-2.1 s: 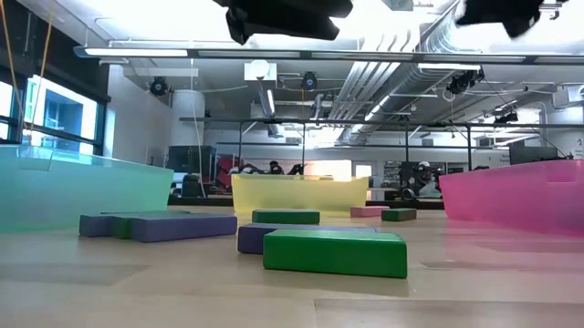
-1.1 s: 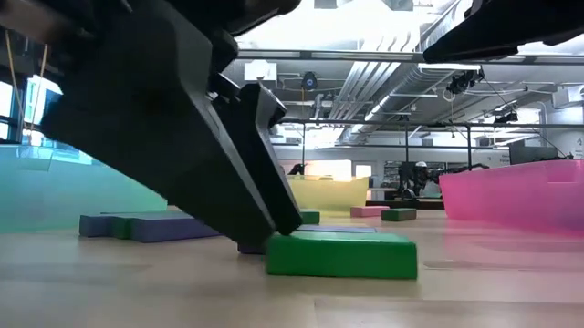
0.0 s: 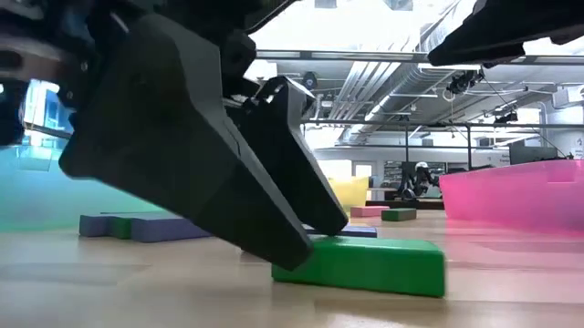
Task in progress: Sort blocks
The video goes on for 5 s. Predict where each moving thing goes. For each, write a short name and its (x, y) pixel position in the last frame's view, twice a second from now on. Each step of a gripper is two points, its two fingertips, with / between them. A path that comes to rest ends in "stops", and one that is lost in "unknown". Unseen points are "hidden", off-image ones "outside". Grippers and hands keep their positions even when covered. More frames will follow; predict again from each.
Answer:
green block: (358, 266) (355, 265) (436, 278) (452, 281) (452, 281) (487, 285) (525, 292) (541, 295) (393, 269) (256, 239) (256, 239)
purple block: (308, 241) (308, 241) (308, 241) (308, 241) (308, 241) (308, 241) (308, 241) (308, 241) (311, 238) (312, 229) (312, 229)
robot's left gripper: (336, 222)/(299, 247) (335, 211)/(311, 239) (343, 266)/(318, 298) (405, 161)/(400, 147) (391, 129)/(416, 99) (378, 229)/(415, 252) (375, 260)/(413, 294) (521, 171)/outside (445, 257)/(470, 274) (296, 121)/(302, 109) (278, 206)/(236, 228)
robot's right gripper: (445, 49)/(431, 62) (459, 48)/(439, 63) (460, 50)/(440, 64) (460, 51)/(440, 65) (543, 13)/(501, 40) (552, 2)/(510, 27) (552, 2)/(510, 27) outside/(510, 25) (557, 6)/(515, 32) (559, 11)/(517, 36) (555, 14)/(514, 38)

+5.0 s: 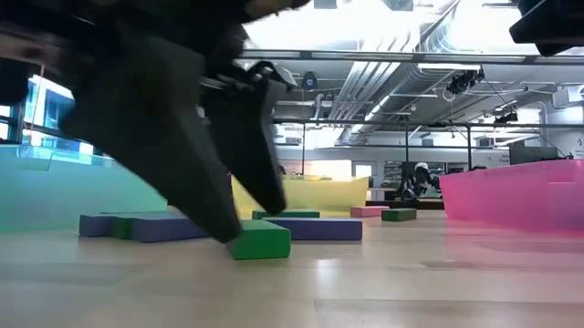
green block: (256, 239) (249, 238) (241, 236) (273, 190) (315, 145) hidden hidden hidden hidden hidden hidden
purple block: (312, 229) (312, 229) (312, 229) (312, 229) (312, 229) (312, 229) (312, 229) (312, 229) (312, 229) (312, 229) (414, 159)
robot's left gripper: (278, 206)/(236, 228) (282, 238)/(228, 263) (255, 257)/(230, 267) (359, 137)/(353, 137) (331, 141)/(333, 144) (301, 181)/(305, 181) (290, 146)/(300, 143) (332, 73)/(344, 63) outside outside outside
robot's right gripper: (555, 14)/(514, 38) (556, 15)/(515, 39) (557, 16)/(516, 40) (557, 16)/(516, 40) (558, 22)/(517, 44) (554, 41)/(516, 59) (553, 44)/(516, 62) (498, 83)/(479, 92) (353, 204)/(336, 197) (324, 257)/(319, 249) (403, 177)/(399, 176)

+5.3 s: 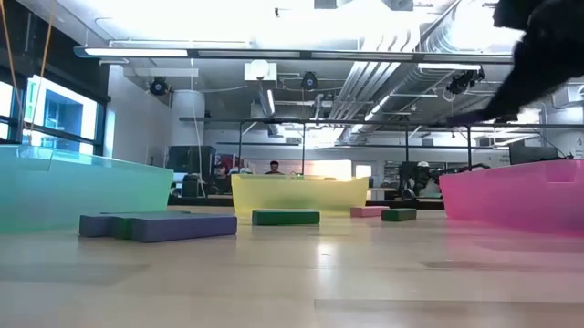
robot's right gripper: (482, 116)/(483, 118) (553, 154)/(558, 152) (535, 181)/(541, 173) (460, 109)/(464, 113) (476, 61)/(469, 70) (473, 112)/(467, 110) (469, 108)/(465, 108) stops

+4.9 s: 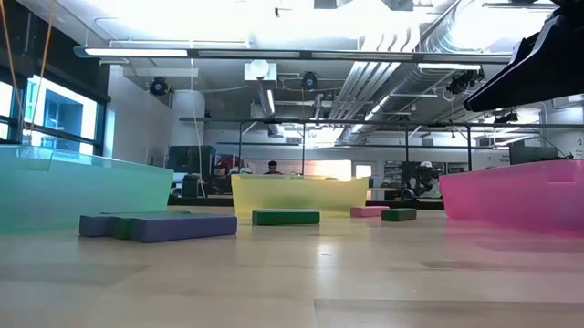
green block: hidden hidden hidden (13, 231) (102, 195) (240, 138) (302, 140) hidden hidden hidden hidden
robot's left gripper: outside (18, 134)/(10, 135) (54, 196)/outside (19, 246)/outside (18, 255)/outside (260, 133)/(258, 134) (293, 165)/(294, 165) (278, 188)/(281, 188) (262, 153)/(267, 155) (307, 104)/(314, 103) (230, 85)/(243, 76)
robot's right gripper: (469, 107)/(464, 107) (469, 106)/(464, 106) (469, 105)/(464, 106) (471, 108)/(465, 108) (471, 107)/(465, 108) (471, 107)/(465, 108) (465, 101)/(462, 102) (463, 102)/(460, 104) (452, 124)/(450, 126) (450, 120)/(450, 125) (409, 94)/(384, 104)

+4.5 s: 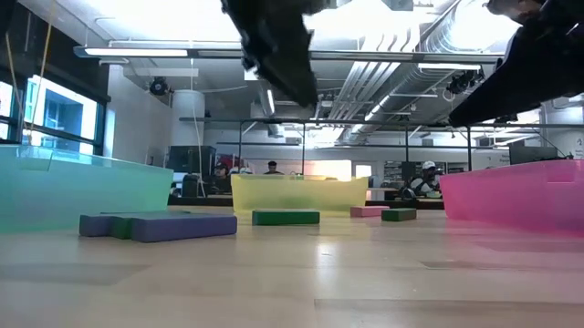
purple block: (183, 228) (183, 228) (183, 228) (178, 229) (172, 229) (160, 228) (223, 212) (404, 177) (553, 151) (576, 157) hidden
green block: (157, 225) (157, 225) (157, 225) hidden hidden hidden hidden hidden (216, 221) stops
robot's left gripper: (307, 104)/(314, 103) (230, 85)/(243, 76) (90, 85)/(99, 77) (101, 68)/(109, 56) (113, 58)/(121, 44) (114, 57)/(122, 43) (115, 56)/(122, 42) (131, 37)/(138, 22) (148, 24)/(155, 8) (156, 28)/(164, 13) (173, 46)/(184, 33)
robot's right gripper: (450, 120)/(450, 125) (409, 94)/(384, 104) (214, 187)/(213, 181) (237, 237)/(229, 228) (228, 228)/(213, 215) (223, 269)/(210, 253) (230, 227)/(230, 226) (466, 79)/(465, 78) (578, 141)/(579, 141) outside outside/(582, 177)

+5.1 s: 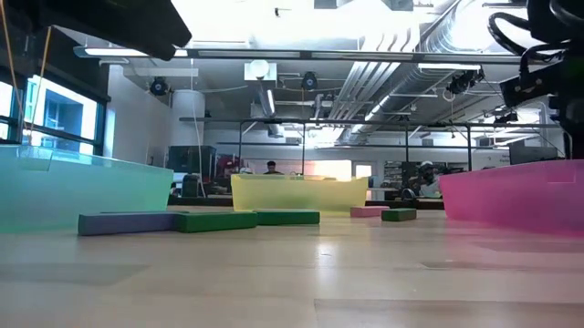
green block: (216, 221) (216, 221) (216, 221) (220, 222) (232, 208) (263, 148) (287, 159) hidden hidden hidden hidden
robot's left gripper: (178, 52)/(190, 41) (216, 65)/(229, 58) (226, 146)/(252, 148) (224, 210)/(249, 214) (233, 228)/(239, 231) (274, 145)/(279, 146) (291, 169)/(295, 168) (280, 184)/(290, 184) (286, 157)/(298, 158) (292, 140)/(300, 149) (269, 194)/(276, 202)
robot's right gripper: (578, 181)/(575, 176) (525, 145)/(520, 147) outside/(531, 6) outside/(543, 53) outside/(543, 51) (563, 39)/(525, 57) (554, 41)/(519, 58) (552, 35)/(520, 58) (550, 35)/(518, 57) stops

